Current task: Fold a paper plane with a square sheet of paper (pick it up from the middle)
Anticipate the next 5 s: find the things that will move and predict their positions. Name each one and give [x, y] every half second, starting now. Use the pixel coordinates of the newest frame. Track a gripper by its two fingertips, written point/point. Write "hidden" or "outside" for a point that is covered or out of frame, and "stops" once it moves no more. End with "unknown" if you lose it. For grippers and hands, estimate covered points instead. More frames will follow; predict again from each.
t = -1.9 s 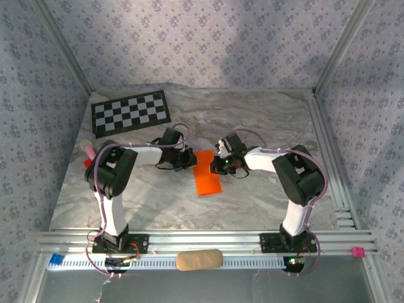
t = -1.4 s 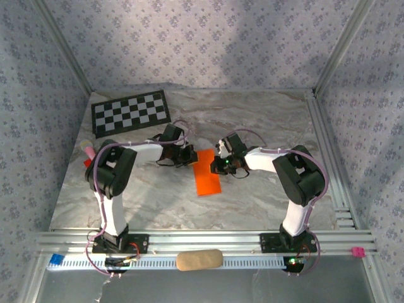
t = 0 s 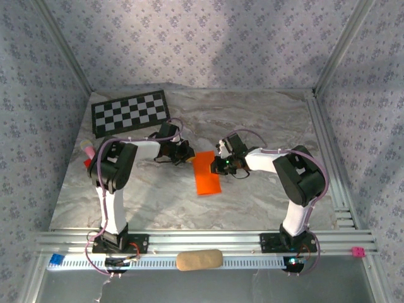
robot's left gripper: [194, 157]/[194, 157] [192, 153]/[192, 153] [192, 153]/[192, 153] [188, 149]/[189, 149] [198, 153]/[199, 153] [196, 154]/[196, 154] [194, 153]/[195, 152] [198, 155]/[200, 154] [199, 172]/[200, 172] [200, 172]/[202, 171] [201, 184]/[202, 183]

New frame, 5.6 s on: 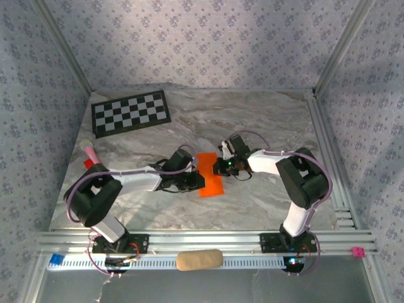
robot's left gripper: [203, 186]/[205, 186] [204, 191]/[206, 191] [195, 176]/[197, 175] [201, 154]/[203, 153] [199, 158]/[201, 157] [198, 160]/[200, 159] [198, 160]/[200, 159] [200, 158]/[202, 157] [200, 157]/[202, 157] [202, 157]/[204, 156] [199, 154]/[209, 151]
robot's right gripper: [214, 173]/[215, 173] [214, 173]/[215, 173] [215, 172]/[215, 172] [227, 170]/[232, 172] [224, 179]/[229, 181] [221, 182]/[228, 186] [216, 183]/[222, 186] [215, 180]/[219, 183] [215, 175]/[219, 178] stops

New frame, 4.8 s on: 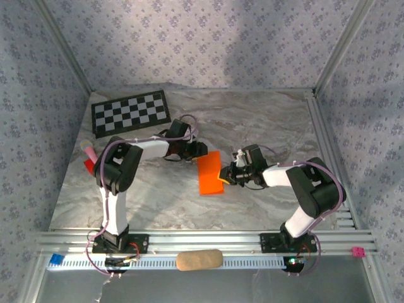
orange folded paper: [210, 172] [212, 169] [213, 167] [213, 167] [213, 167] [213, 167] [213, 166] [213, 165] [215, 167] [219, 169] [220, 170]
robot's left gripper: [201, 156]/[208, 154] [198, 154]/[208, 155] [199, 167]/[208, 174] [200, 167]/[209, 175] [211, 176]/[219, 188] [214, 176]/[221, 188] [217, 178]/[221, 184] [219, 181]/[219, 181] [218, 178]/[218, 178] [225, 176]/[225, 177] [225, 178]/[225, 178]
robot's right gripper: [217, 177]/[218, 178] [219, 174]/[220, 174] [219, 172]/[220, 173] [218, 172]/[219, 173] [218, 172]/[219, 173] [218, 172]/[219, 172] [219, 171]/[220, 172] [219, 170]/[221, 171] [231, 164]/[238, 170] [241, 172]/[243, 174] [232, 182]/[233, 182]

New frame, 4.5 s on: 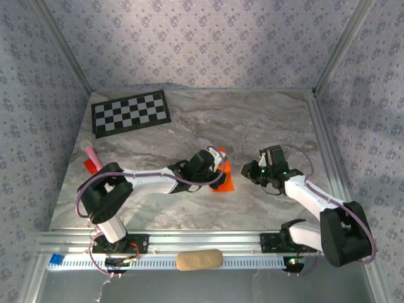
robot's left gripper: [225, 176]/[225, 177] [225, 178]/[225, 178] [224, 178]/[224, 179] [216, 176]/[216, 176] [214, 175]/[215, 176] stops
robot's right gripper: [241, 172]/[244, 174] [233, 182]/[233, 182] [229, 184]/[229, 184] [230, 183]/[230, 183] [230, 183]/[230, 183] [229, 183]/[230, 183] [229, 183]/[230, 183] [229, 183]/[229, 183] stops

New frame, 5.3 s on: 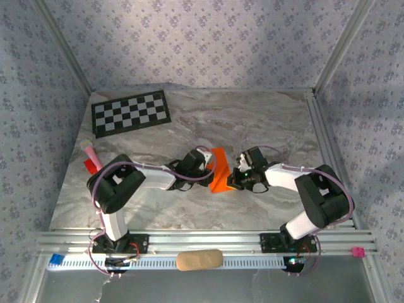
robot's right gripper: [227, 185]/[227, 185] [227, 185]/[227, 185] [227, 185]/[227, 185] [227, 185]/[228, 185] [228, 180]/[228, 180] [220, 170]/[220, 170] [218, 170]/[219, 170] [221, 173]/[221, 173] [224, 168]/[224, 168] [228, 166]/[228, 166] [232, 162]/[232, 162]

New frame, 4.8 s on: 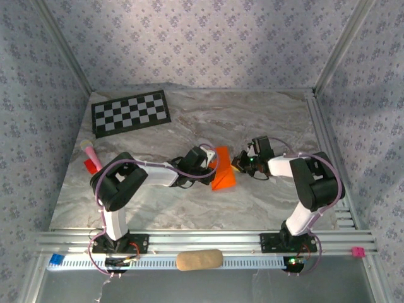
robot's left gripper: [213, 174]/[214, 175] [213, 174]/[214, 175] [213, 174]/[214, 175] [206, 172]/[212, 173] [222, 172]/[222, 172] [225, 180]/[225, 180] [223, 183]/[223, 183] [221, 186]/[222, 186] [219, 188]/[220, 188] [218, 189]/[219, 189] [219, 178]/[220, 178]
robot's right gripper: [232, 165]/[232, 165] [225, 167]/[225, 167] [223, 170]/[223, 170] stops

